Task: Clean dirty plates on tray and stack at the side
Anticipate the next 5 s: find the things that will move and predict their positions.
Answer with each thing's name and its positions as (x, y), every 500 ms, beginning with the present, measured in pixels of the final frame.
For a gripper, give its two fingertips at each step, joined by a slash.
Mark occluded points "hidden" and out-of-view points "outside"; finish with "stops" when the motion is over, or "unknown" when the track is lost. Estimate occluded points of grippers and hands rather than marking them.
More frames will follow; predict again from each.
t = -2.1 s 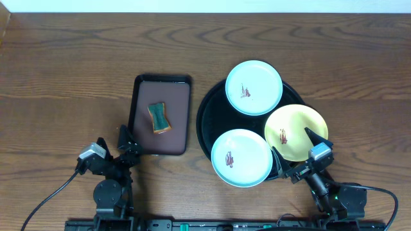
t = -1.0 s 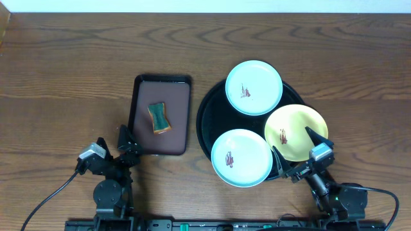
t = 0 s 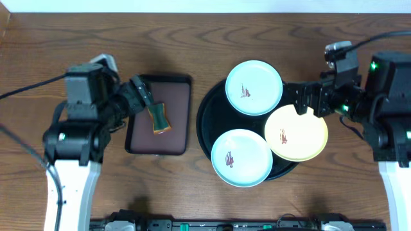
robot's left gripper: (122, 94)/(149, 84) (148, 116)/(162, 110) (155, 117)/(161, 115) (161, 130)/(163, 130) (151, 113)/(166, 110) (159, 117)/(165, 116) (159, 126)/(175, 123) (158, 121)/(173, 119) (162, 117)/(163, 116) (154, 104)/(174, 101) (163, 109)/(166, 109)
robot's right gripper: (286, 85)/(320, 75) (283, 85)/(311, 80) stops

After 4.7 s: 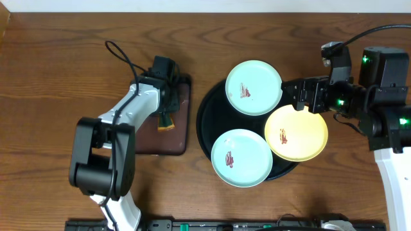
green and orange sponge: (165, 116) (166, 120) (165, 121) (165, 123) (164, 122) (164, 122) (166, 109) (176, 96) (199, 95) (224, 98) (243, 101)
mint green plate: (254, 87) (254, 87) (254, 87) (254, 87) (254, 87) (254, 87) (254, 87) (252, 87) (249, 89) (247, 96) (245, 102)
robot's left gripper: (162, 104)/(169, 103) (154, 107)/(170, 105) (167, 122)/(168, 122) (160, 119)/(171, 116) (166, 121)/(167, 121) (162, 112)/(164, 111) (160, 121)/(162, 121) (177, 89)/(179, 89) (200, 83)/(201, 83) (236, 93)/(237, 93) (246, 98)/(247, 98)
robot's right gripper: (284, 85)/(310, 81) (284, 85)/(310, 82) (287, 84)/(316, 82) (285, 84)/(313, 83) (285, 84)/(313, 83) (285, 84)/(313, 83) (279, 81)/(297, 81) (277, 79)/(287, 80) (273, 95)/(273, 95) (271, 102)/(271, 102) (273, 103)/(273, 103)

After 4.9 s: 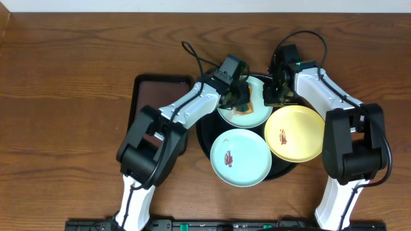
green and orange sponge: (244, 101) (239, 100) (235, 100) (230, 99) (200, 93) (166, 101) (157, 116) stops
mint green plate: (245, 102) (246, 102) (247, 102) (244, 103) (242, 104) (244, 103) (250, 97) (256, 88) (253, 83) (253, 82) (256, 85)
robot's left gripper: (246, 96)/(248, 96) (223, 99)/(224, 99) (238, 95)/(239, 95) (222, 97)/(223, 97) (198, 79)/(199, 79) (153, 91)/(154, 91) (150, 114)/(162, 112) (137, 97)/(162, 93) stops
robot's right gripper: (273, 102)/(273, 102) (273, 103)/(273, 103) (274, 104)/(274, 104) (273, 104)/(273, 104) (272, 105)/(272, 105) (273, 100)/(273, 100) (278, 91)/(278, 91) (283, 75)/(283, 75) (272, 70)/(272, 70) (269, 70)/(269, 70) (268, 69)/(268, 69)

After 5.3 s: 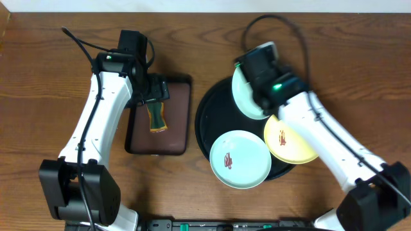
mint green plate: (258, 89) (327, 85) (373, 110) (374, 120) stops
yellow plate: (295, 135) (295, 135) (295, 135) (295, 135) (295, 135) (294, 134) (288, 125) (271, 104) (254, 108) stops
robot's left gripper: (136, 98)/(164, 93) (136, 98)/(164, 93) (136, 98)/(164, 93) (136, 98)/(164, 93) (136, 98)/(164, 93) (136, 98)/(164, 93) (136, 98)/(164, 93) (136, 98)/(164, 93) (136, 98)/(164, 93) (146, 101)/(173, 94) (146, 101)/(161, 97)
robot's right gripper: (281, 76)/(281, 76) (373, 91)/(373, 91) (403, 122)/outside (340, 102)/(352, 109) (258, 142)/(269, 138) (317, 127)/(330, 131) (318, 137)/(318, 137) (292, 107)/(292, 107) (279, 112)/(287, 113) (279, 109)/(284, 109) (281, 106)/(281, 106)

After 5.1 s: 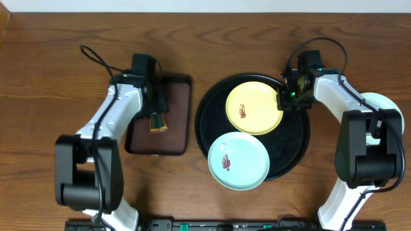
green and orange sponge: (157, 117) (158, 118) (160, 119) (196, 112) (241, 103) (249, 102) (247, 103) (245, 104) (245, 115) (217, 106) (177, 95)
mint green plate: (238, 161) (238, 161) (238, 160) (237, 160) (236, 160) (235, 160) (233, 159) (231, 158) (231, 160) (228, 159) (223, 158)
robot's left gripper: (146, 109)/(163, 105) (155, 116)/(156, 116) (159, 114)/(160, 114) (171, 91)/(172, 91) (247, 91)/(248, 91) (252, 109)/(254, 108) (231, 104)/(232, 104) (251, 98)/(252, 98) (252, 113)/(253, 113) (221, 100)/(223, 100) (201, 81)/(202, 81)

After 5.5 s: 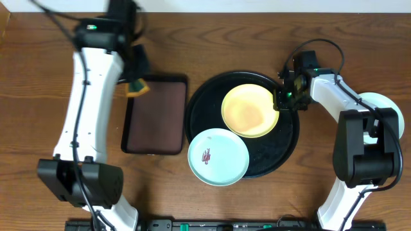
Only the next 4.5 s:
green and orange sponge: (136, 85) (138, 100) (157, 118) stops
yellow plate: (250, 110) (250, 108) (250, 108) (249, 104) (247, 82) (187, 85) (149, 91) (145, 96) (137, 87) (137, 79)
robot's left gripper: (133, 72)/(134, 72) (141, 91)/(143, 91) (145, 107)/(160, 104) (70, 112)/(95, 95) (56, 117)/(81, 97) stops
robot's right gripper: (277, 107)/(278, 107) (277, 105)/(277, 105) (277, 106)/(277, 106) (276, 105)/(276, 105) (276, 79)/(276, 79) (213, 74)/(213, 74) (172, 81)/(172, 81) (168, 75)/(168, 75) (159, 67)/(159, 67) (160, 61)/(160, 61)

